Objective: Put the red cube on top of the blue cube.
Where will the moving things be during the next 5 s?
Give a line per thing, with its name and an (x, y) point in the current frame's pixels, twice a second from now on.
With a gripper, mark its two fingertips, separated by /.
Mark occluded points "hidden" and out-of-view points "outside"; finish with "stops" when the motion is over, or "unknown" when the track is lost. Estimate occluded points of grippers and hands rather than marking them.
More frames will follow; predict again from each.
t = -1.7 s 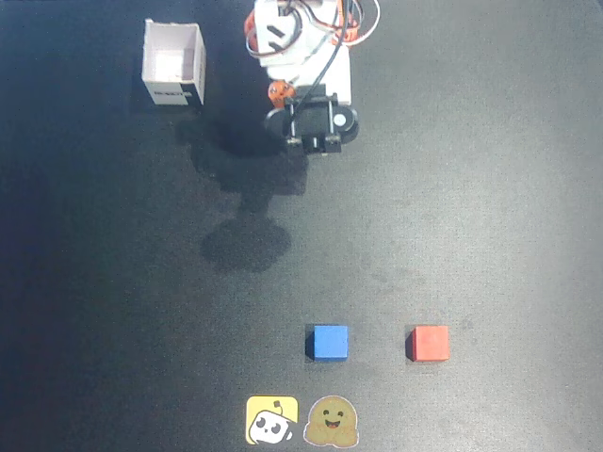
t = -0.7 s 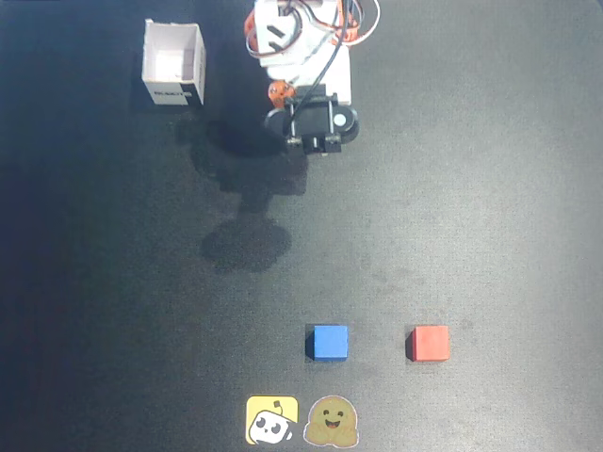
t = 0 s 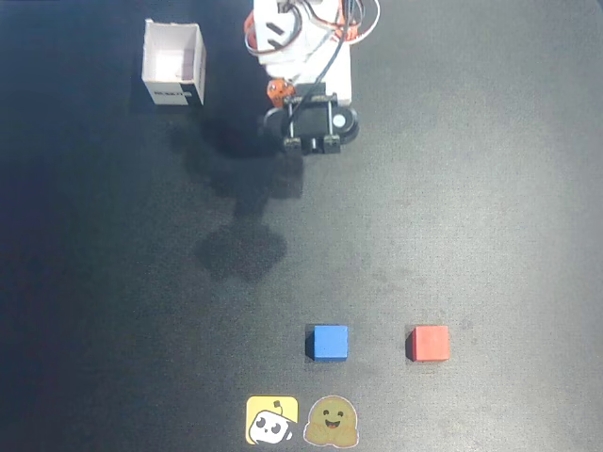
gripper: (318, 150)/(318, 150) (330, 188)/(330, 188) (371, 254)/(371, 254) (387, 306)/(387, 306) (407, 343)/(407, 343) (428, 337)/(428, 337) (440, 319)/(438, 319) (456, 327)/(407, 332) (464, 341)/(415, 345) (459, 344)/(412, 348) (453, 344)/(429, 346)

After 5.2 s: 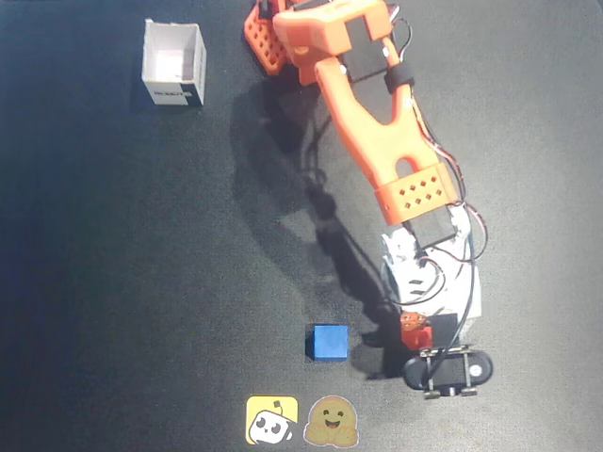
red cube: (428, 344) (414, 337) (371, 332) (328, 326) (310, 324) (325, 329) (330, 334) (330, 337) (330, 338) (326, 339) (325, 339)
gripper: (449, 344)/(425, 346) (431, 339)/(406, 341) (384, 334)/(359, 333) (341, 332)/(315, 330) (333, 333)/(308, 330) (344, 330)/(319, 328) (347, 334)/(322, 332) (347, 340)/(323, 338) (348, 341)/(323, 340) (341, 342)/(316, 341) (341, 342)/(316, 341)

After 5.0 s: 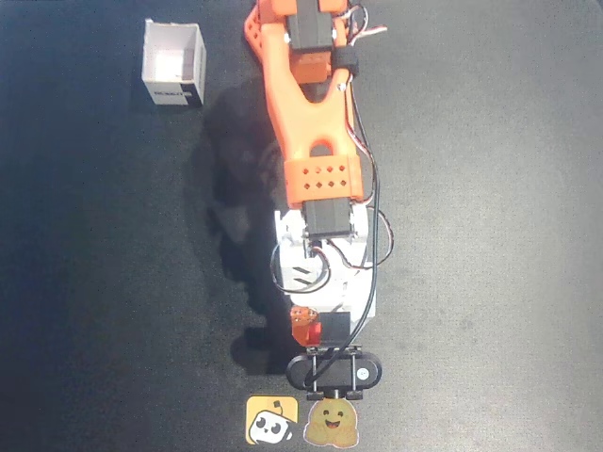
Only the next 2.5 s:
gripper: (341, 342)/(316, 341) (339, 347)/(306, 346) (340, 348)/(295, 346) (356, 326)/(312, 327) (335, 225)/(335, 225) (318, 158)/(318, 158)

